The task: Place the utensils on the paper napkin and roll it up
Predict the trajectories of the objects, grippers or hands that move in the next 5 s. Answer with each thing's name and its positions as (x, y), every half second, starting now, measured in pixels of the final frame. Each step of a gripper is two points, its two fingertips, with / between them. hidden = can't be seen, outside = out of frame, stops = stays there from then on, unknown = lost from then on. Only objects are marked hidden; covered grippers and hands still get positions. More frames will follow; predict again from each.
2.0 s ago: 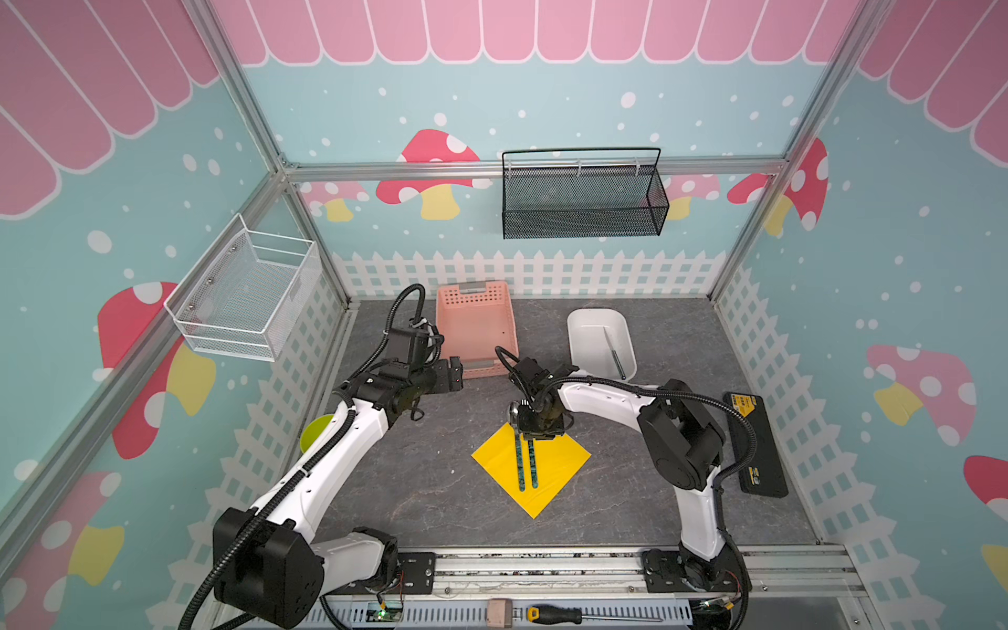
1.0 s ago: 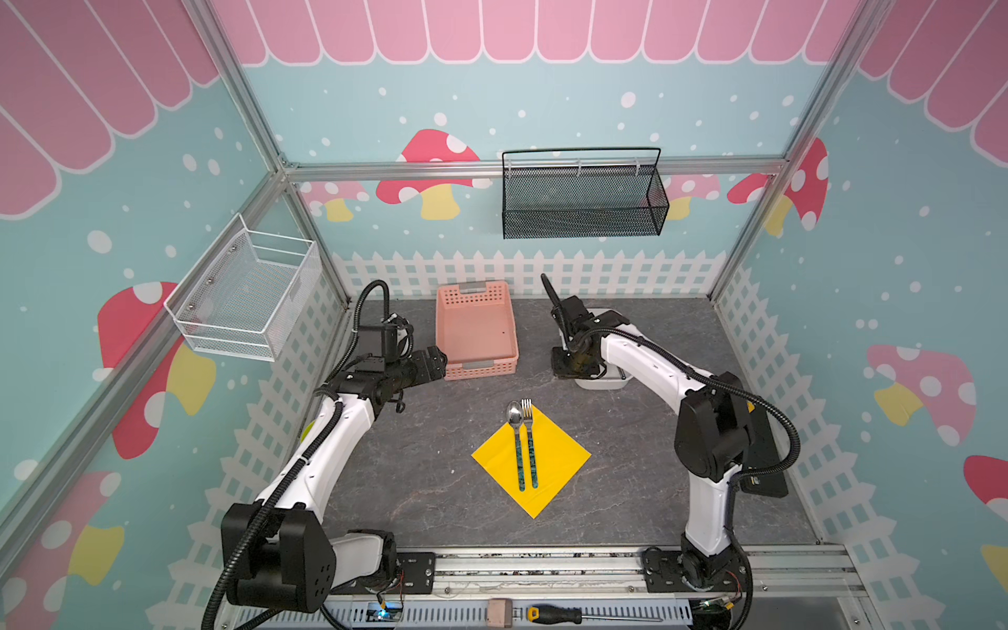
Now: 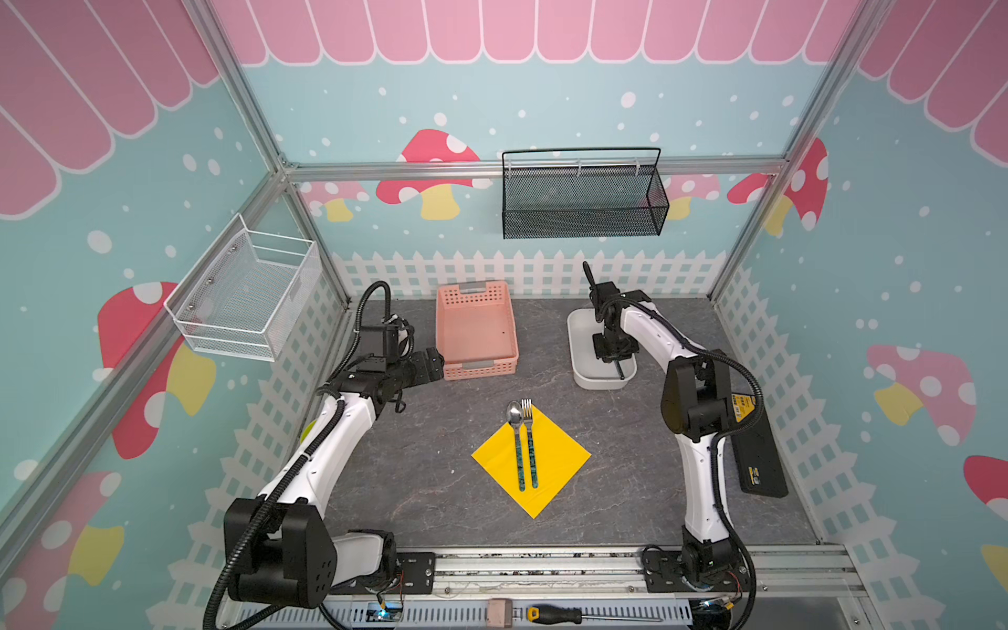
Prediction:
knife with teal handle: (613, 351) (612, 351) (611, 351) (603, 342) (597, 309) (586, 288) (570, 288) (562, 285) (562, 285) (553, 285) (535, 286)
left gripper: (444, 373)/(441, 354) (444, 373)/(440, 354) (443, 373)/(440, 354) (453, 367)/(451, 348) (496, 349)/(499, 335) (534, 341)/(517, 324) (559, 358)/(541, 343) (566, 355)/(558, 338) (564, 351)/(561, 344) (557, 346)/(553, 340) (538, 341)/(535, 334)
right gripper: (603, 359)/(619, 358) (606, 360)/(618, 359) (608, 360)/(618, 360) (604, 357)/(610, 354) (595, 336)/(596, 328) (580, 324)/(581, 314) (565, 328)/(565, 318) (558, 329)/(559, 318) (557, 329)/(558, 318) (552, 327)/(554, 314) (544, 322)/(544, 309)

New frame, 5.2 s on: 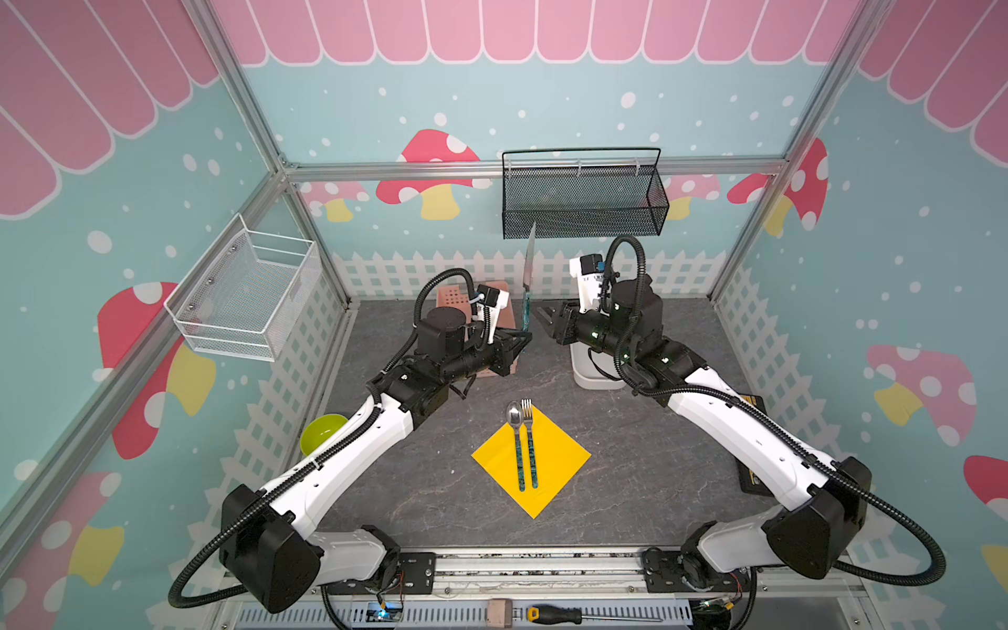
knife with teal handle: (528, 287) (519, 290) (515, 291) (514, 291) (511, 292) (510, 293) (510, 296) (510, 299) (518, 323) (531, 365) (545, 410)
left gripper: (531, 339)/(528, 332) (524, 340)/(521, 334) (520, 342)/(517, 335) (519, 342)/(516, 335) (518, 342)/(514, 335) (517, 342)/(513, 335) (515, 342)/(512, 336) (514, 343)/(511, 337) (495, 352)/(492, 344) (482, 369)/(481, 361) (477, 388)/(476, 380)
right gripper: (540, 320)/(540, 307) (525, 315)/(526, 303) (513, 313)/(513, 301) (510, 310)/(511, 300) (509, 310)/(509, 302) (507, 310)/(507, 302) (506, 313)/(507, 306) (506, 316)/(507, 310) (514, 340)/(518, 335) (529, 378)/(534, 376) (543, 419)/(550, 417)

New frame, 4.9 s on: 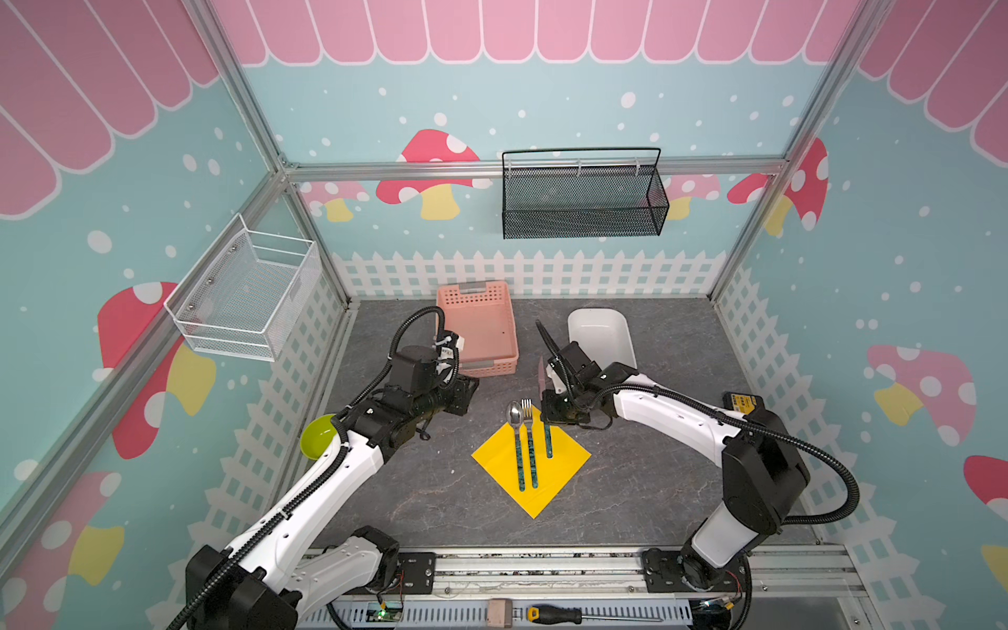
knife with teal handle: (545, 408) (545, 422) (545, 433) (544, 438) stops
right gripper: (543, 417)/(550, 416) (542, 428)/(549, 427) (541, 435)/(548, 435) (540, 440)/(547, 440) stops

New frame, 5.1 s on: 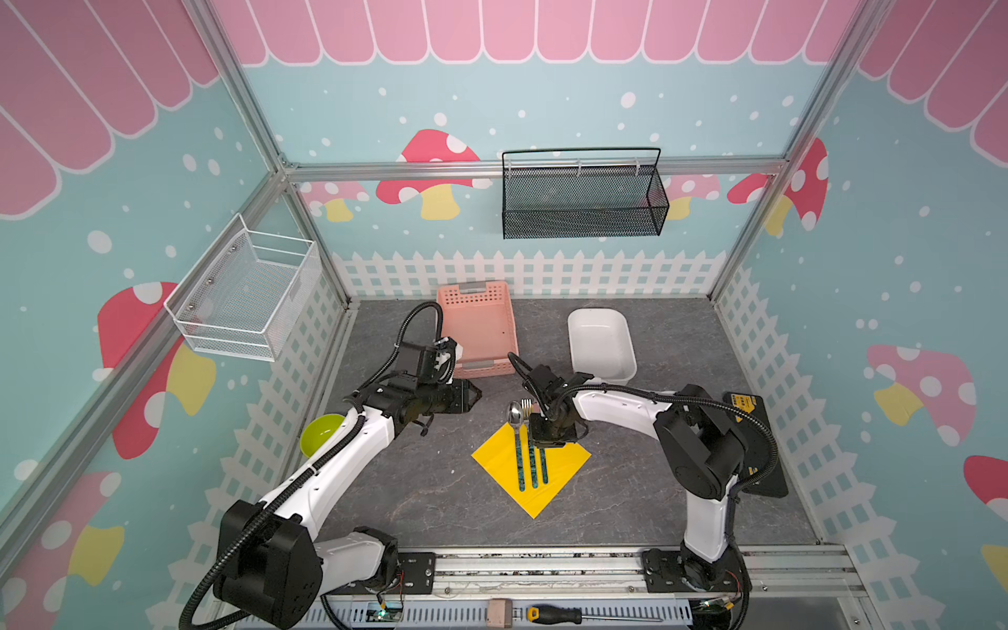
left gripper: (482, 397)/(479, 387) (482, 397)/(479, 387) (476, 392)/(473, 383) (469, 384)/(466, 374) (463, 380)/(460, 370) (459, 377)/(456, 368) stops
right gripper: (534, 443)/(547, 443) (535, 441)/(548, 441) (537, 436)/(550, 437) (538, 442)/(550, 447) (527, 494)/(541, 501) (528, 512)/(542, 519) stops

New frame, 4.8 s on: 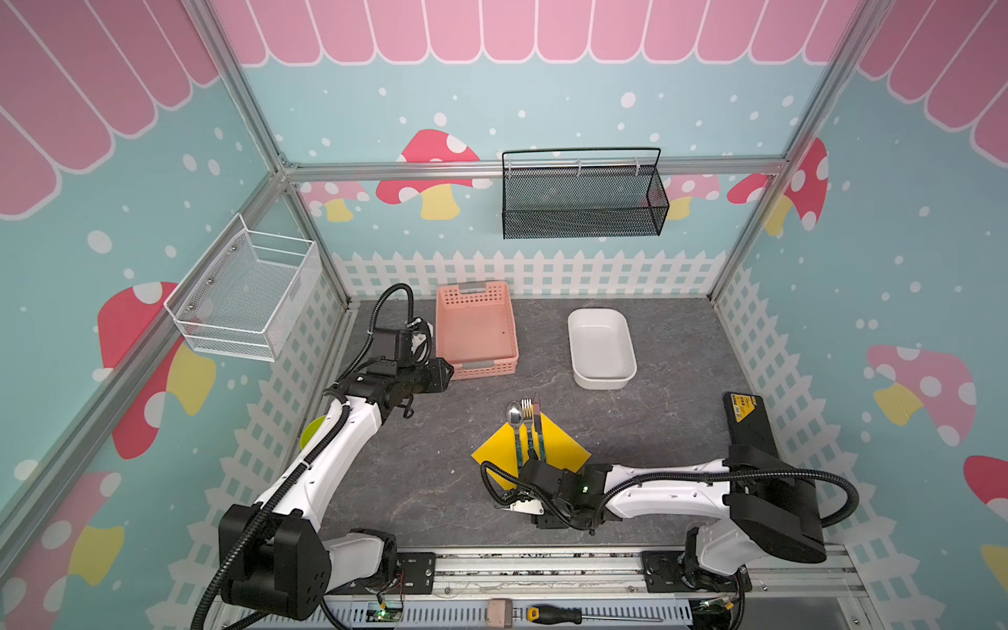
left gripper: (454, 375)/(450, 365) (454, 375)/(450, 365) (454, 375)/(450, 365) (454, 375)/(450, 365) (457, 378)/(454, 369) (464, 384)/(461, 375) (469, 388)/(466, 378) stops

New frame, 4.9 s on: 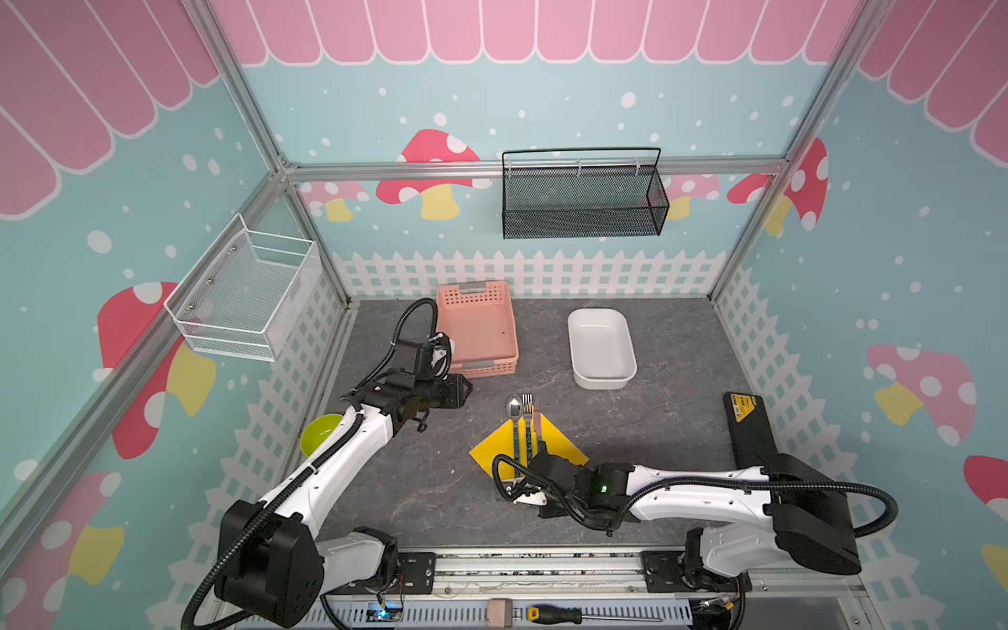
left gripper: (473, 391)/(469, 381) (473, 391)/(469, 381) (491, 436)/(491, 425) (496, 460)/(497, 449) (504, 471)/(503, 460) (509, 472)/(506, 462) (509, 479)/(506, 471) stops
right gripper: (535, 510)/(540, 513) (534, 506)/(539, 509) (529, 490)/(534, 493) (529, 481)/(534, 484) (529, 477)/(534, 480) (529, 477)/(534, 480) (529, 476)/(534, 479) (534, 473)/(540, 478) (541, 469)/(548, 478) stops

